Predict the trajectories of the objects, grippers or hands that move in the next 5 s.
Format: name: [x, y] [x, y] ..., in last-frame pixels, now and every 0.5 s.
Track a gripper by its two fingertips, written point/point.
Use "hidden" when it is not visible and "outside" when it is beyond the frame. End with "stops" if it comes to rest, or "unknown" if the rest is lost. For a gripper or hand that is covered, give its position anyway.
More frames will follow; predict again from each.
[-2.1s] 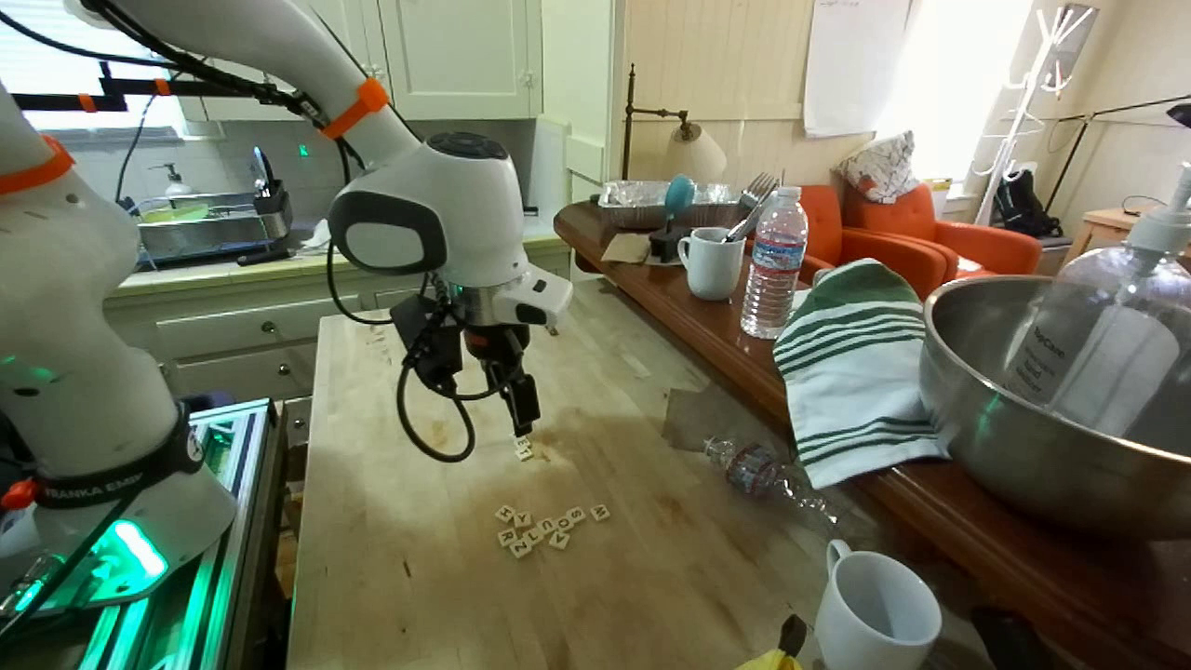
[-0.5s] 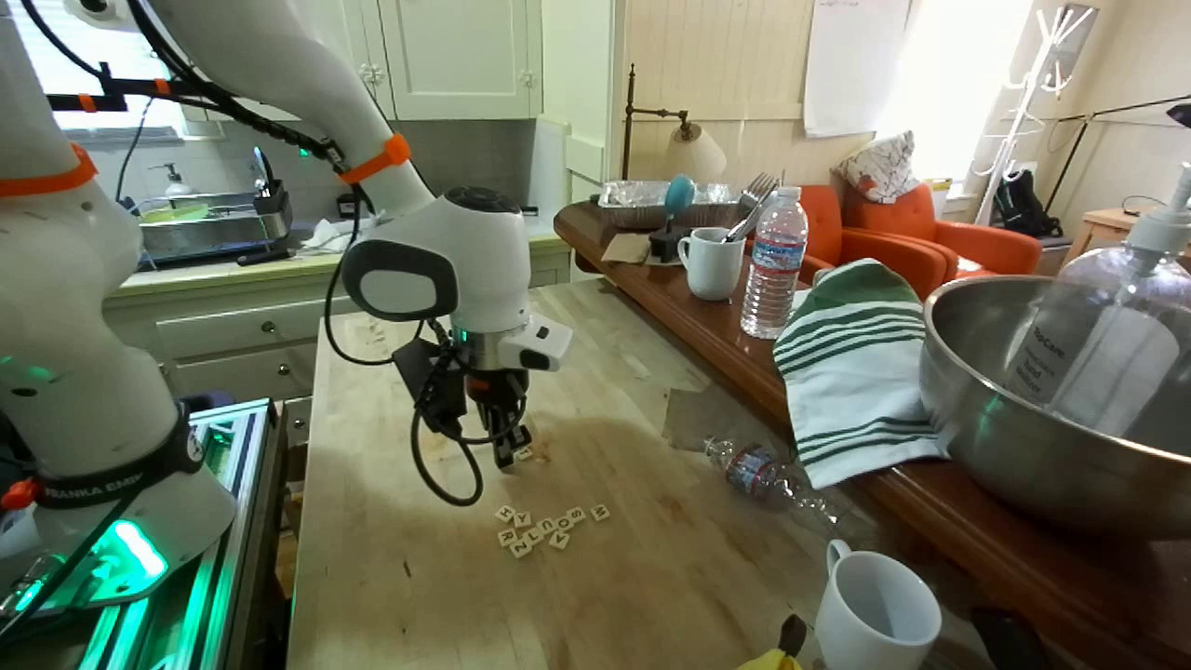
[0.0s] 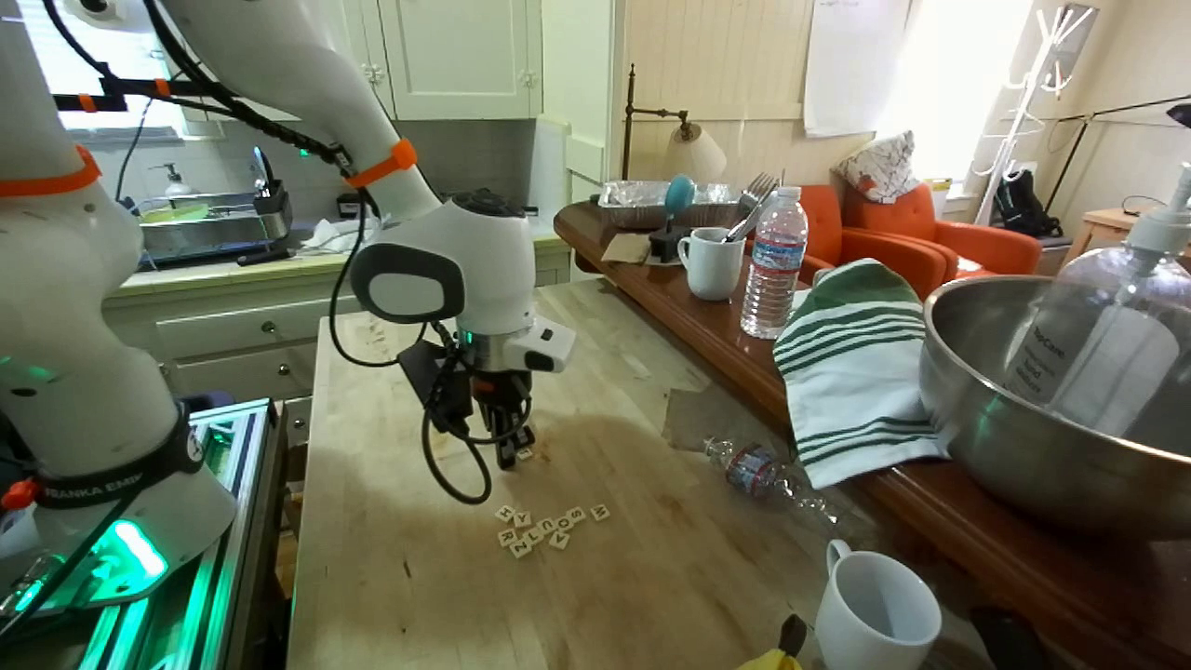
gripper: [506, 464]/[506, 464] [510, 462]/[510, 462] [512, 461]/[512, 461] [512, 461]/[512, 461] [512, 461]/[512, 461] [512, 461]/[512, 461] [514, 459]/[514, 459] [518, 456]/[517, 456] [518, 456]/[518, 456] [526, 450]/[526, 450] [535, 442]/[535, 441]

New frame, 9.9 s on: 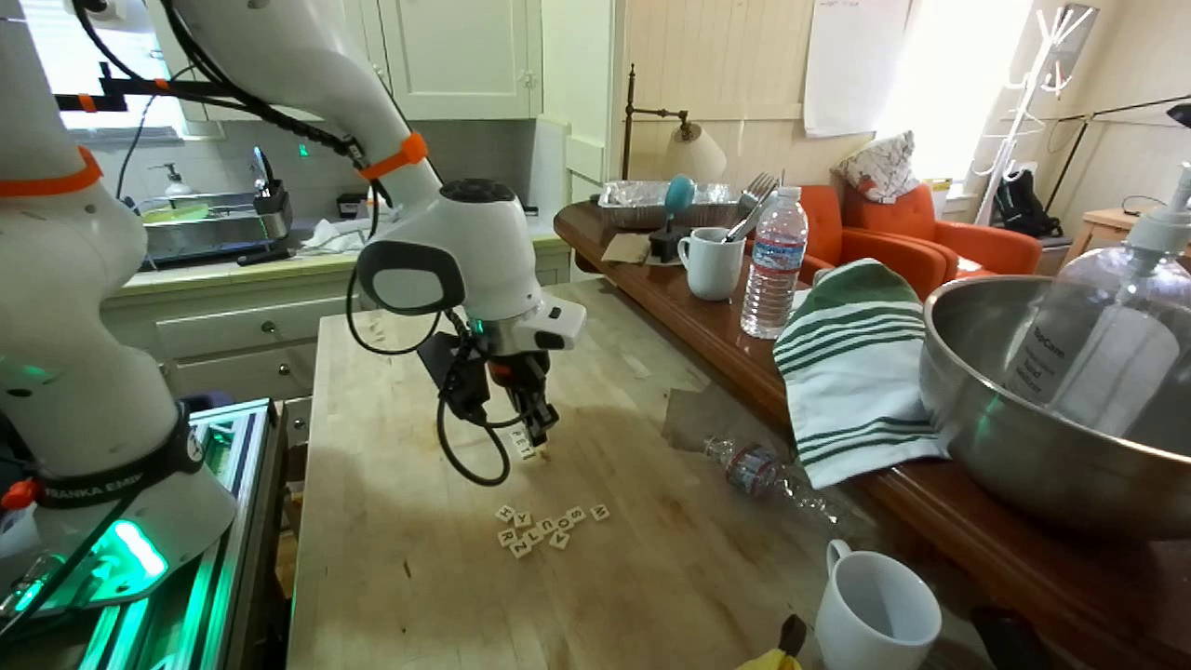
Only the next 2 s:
gripper: [539, 442]/[538, 441] [539, 435]/[536, 431] [531, 435]/[512, 410] [527, 420]/[501, 385] [522, 408]/[497, 374]

